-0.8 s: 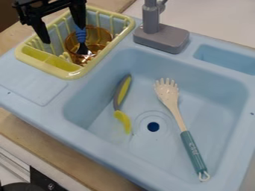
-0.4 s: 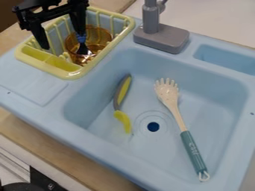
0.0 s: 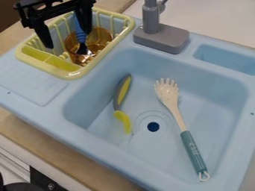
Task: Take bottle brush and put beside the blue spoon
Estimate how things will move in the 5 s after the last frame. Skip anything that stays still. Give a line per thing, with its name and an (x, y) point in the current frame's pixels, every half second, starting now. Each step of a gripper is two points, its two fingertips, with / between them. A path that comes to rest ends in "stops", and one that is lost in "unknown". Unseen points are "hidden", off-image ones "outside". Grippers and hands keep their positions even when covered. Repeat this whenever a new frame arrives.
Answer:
yellow and gray bottle brush: (120, 105) (120, 105) (120, 105) (120, 105) (119, 105) (116, 104) (114, 104) (111, 95) (108, 79) (86, 65) (54, 58)
black robot gripper: (50, 48)/(88, 34) (70, 80)/(109, 62) (90, 104)/(126, 85) (105, 124)/(139, 104) (103, 129)/(133, 112) (105, 128)/(126, 116) (106, 126)/(120, 120) (105, 117)/(117, 113) (103, 102)/(116, 98) (85, 88)/(98, 82) (55, 82)/(68, 76)

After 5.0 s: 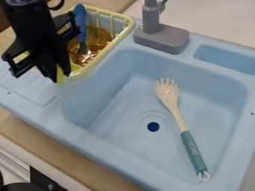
yellow and gray bottle brush: (54, 58) (52, 58) (48, 57) (42, 52) (44, 56) (48, 61) (49, 64) (48, 64) stops
black robot gripper: (55, 82)/(68, 76) (58, 79)/(68, 72) (57, 73)/(65, 65) (53, 62)/(59, 54) (56, 65)/(62, 56) (61, 70)/(67, 61) (68, 79)/(75, 63) (67, 82)/(74, 60) (62, 79)/(71, 53) (54, 67)/(66, 42) (49, 61)/(64, 39)

